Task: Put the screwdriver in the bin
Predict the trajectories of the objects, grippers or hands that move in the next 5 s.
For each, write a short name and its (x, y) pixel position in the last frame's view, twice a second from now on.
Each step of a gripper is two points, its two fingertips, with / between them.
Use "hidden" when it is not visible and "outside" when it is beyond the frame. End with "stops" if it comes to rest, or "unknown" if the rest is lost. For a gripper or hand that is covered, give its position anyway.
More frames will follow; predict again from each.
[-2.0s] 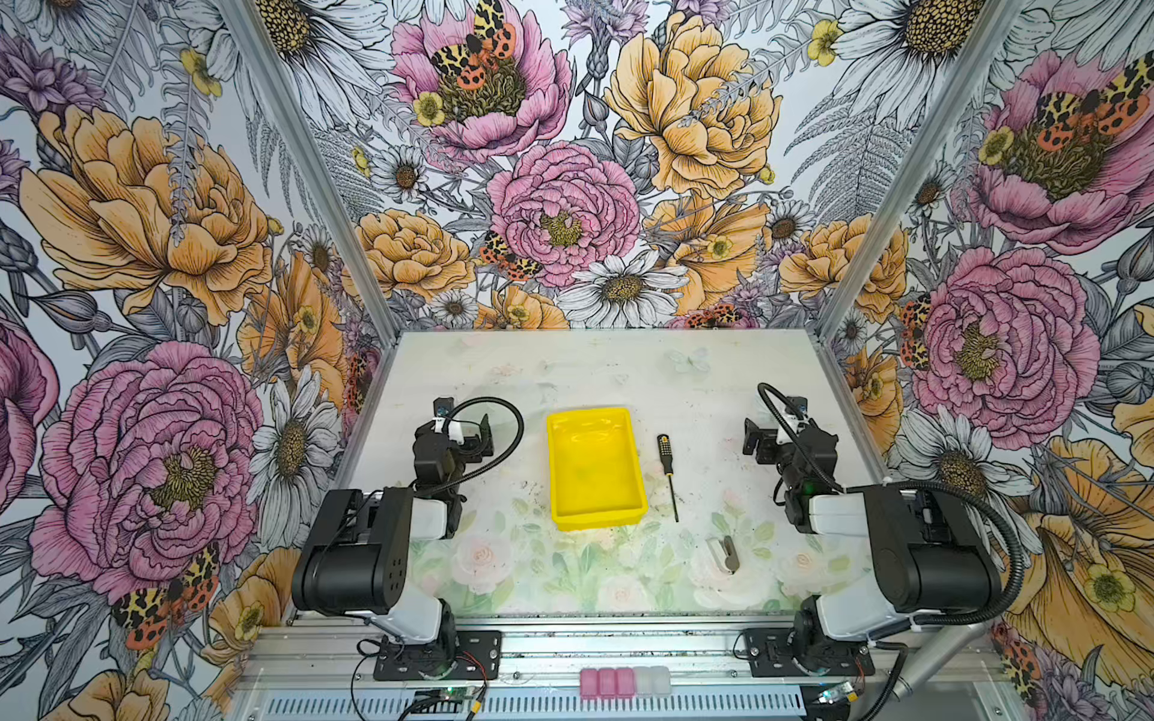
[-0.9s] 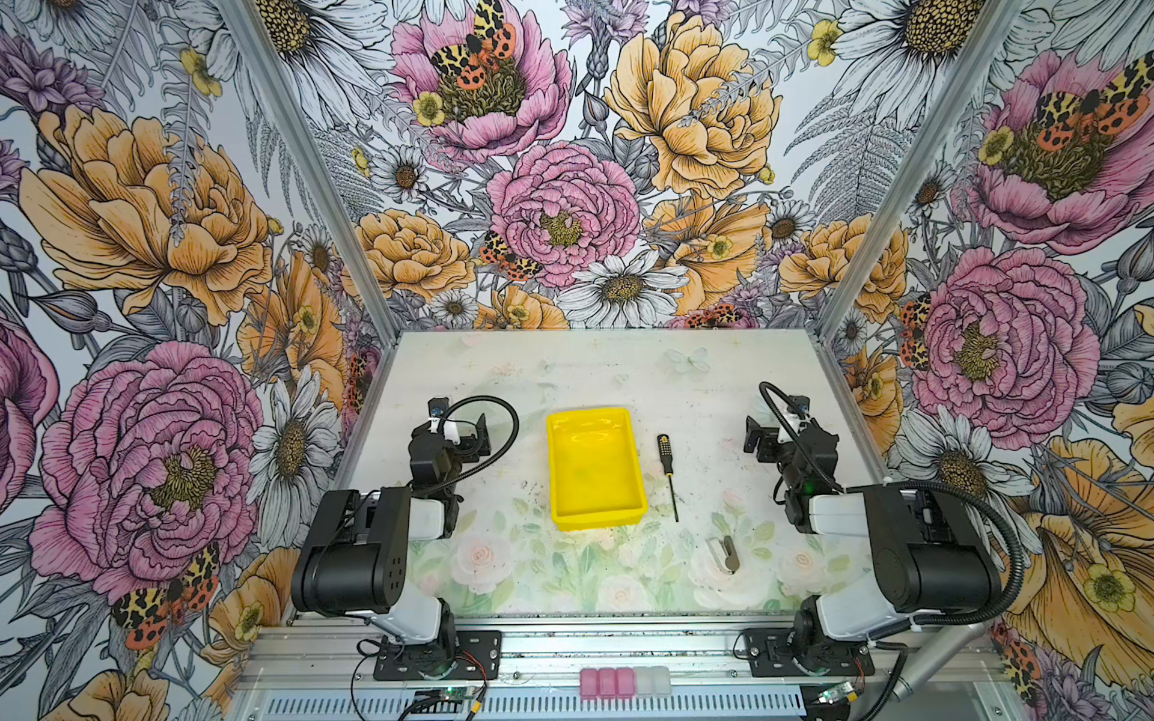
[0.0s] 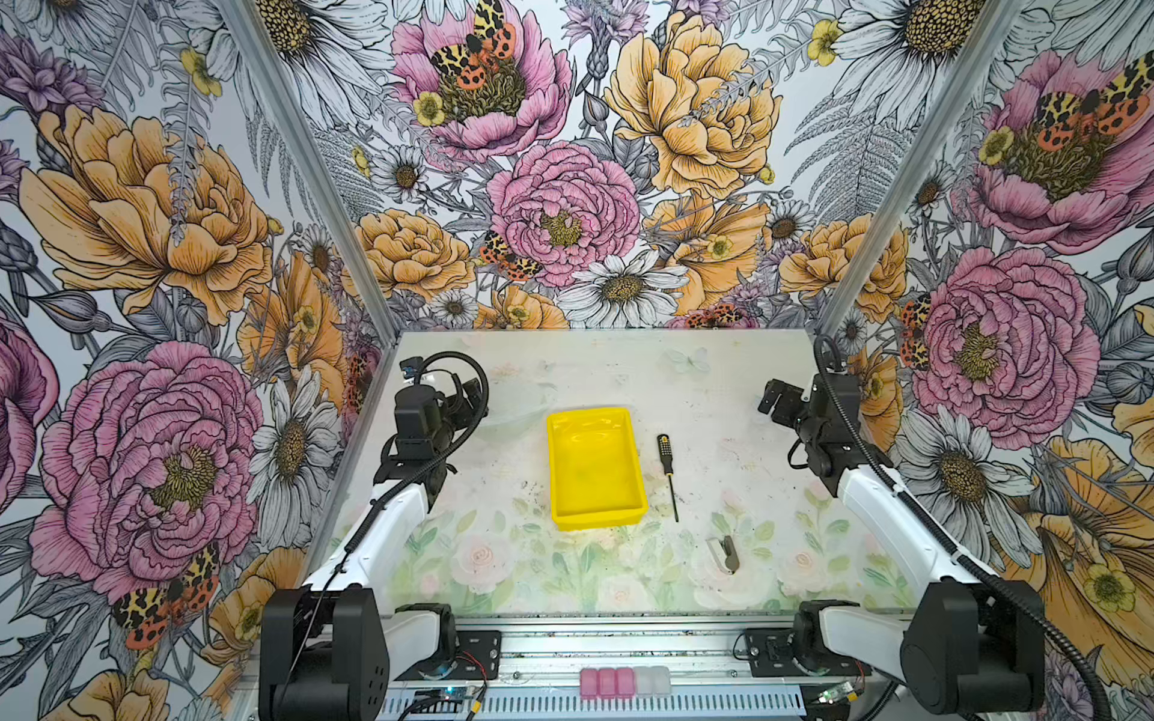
robot's left gripper: (433, 397)/(477, 382) (486, 413)/(526, 395) (509, 427)/(551, 413) (507, 438)/(549, 424) (507, 437)/(549, 423) (506, 437)/(548, 423) (512, 442)/(554, 433) (514, 444)/(556, 435) (516, 447)/(558, 439) (526, 449)/(566, 444) (536, 447)/(576, 452)
robot's right gripper: (768, 385)/(814, 401) (691, 409)/(736, 416) (651, 430)/(695, 432) (648, 445)/(690, 445) (659, 449)/(677, 449) (663, 449)/(673, 449) (664, 449)/(675, 449) (669, 430)/(681, 430) stops

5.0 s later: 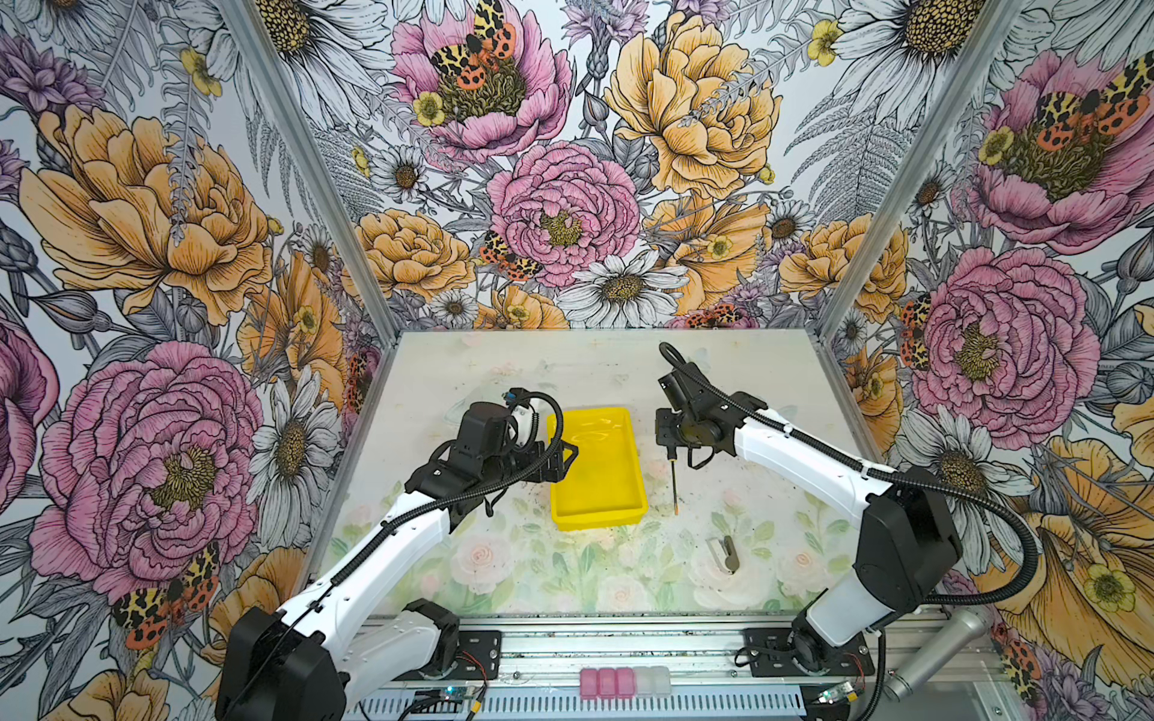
black and yellow screwdriver: (673, 460) (658, 456) (636, 450) (618, 445) (603, 447) (594, 449) (591, 452) (588, 457) (587, 463) stops
robot's left gripper: (536, 448)/(576, 451) (539, 444)/(578, 459) (557, 451)/(591, 474) (557, 460)/(591, 484) (555, 458)/(590, 482) (554, 458)/(589, 481) (556, 460)/(591, 484) (557, 461)/(592, 485) (556, 461)/(592, 484) (559, 464)/(595, 487) (563, 469)/(599, 492)
robot's right gripper: (662, 429)/(674, 429) (648, 423)/(660, 423) (623, 411)/(635, 411) (604, 410)/(616, 409) (585, 407)/(596, 406) (577, 418)/(588, 417) (574, 422)/(585, 421) (574, 429)/(585, 428) (573, 429)/(583, 429) (576, 437)/(587, 437) (576, 442)/(587, 442)

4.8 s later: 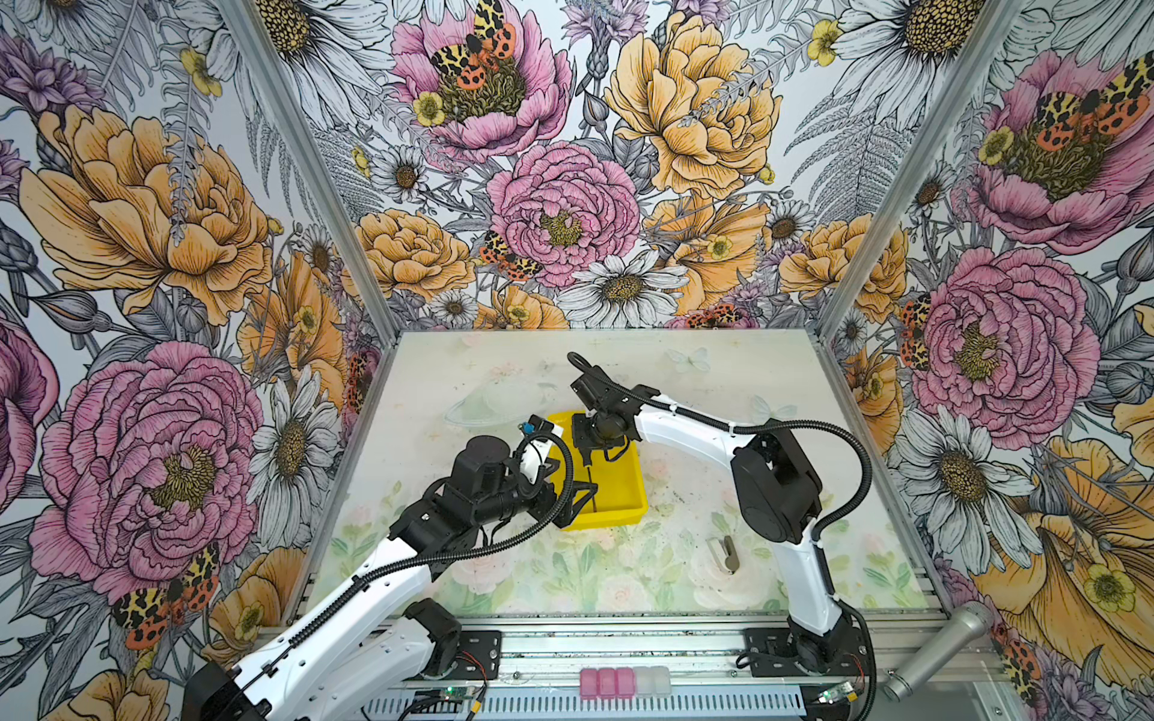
robot's left gripper: (560, 465)/(595, 488) (564, 469)/(599, 492) (563, 468)/(599, 491) (562, 468)/(598, 491) (562, 468)/(598, 490) (561, 467)/(598, 490) (556, 463)/(593, 484) (496, 440)/(542, 440) (416, 444)/(462, 425) (415, 430)/(461, 416) (429, 427)/(474, 419)
robot's right gripper: (576, 440)/(587, 440) (576, 441)/(587, 441) (576, 442)/(587, 442) (576, 443)/(587, 443) (577, 445)/(588, 445) (578, 446)/(590, 446) (577, 440)/(601, 439) (625, 391)/(672, 389) (779, 422)/(826, 442) (768, 413)/(812, 425) (762, 417)/(807, 425)

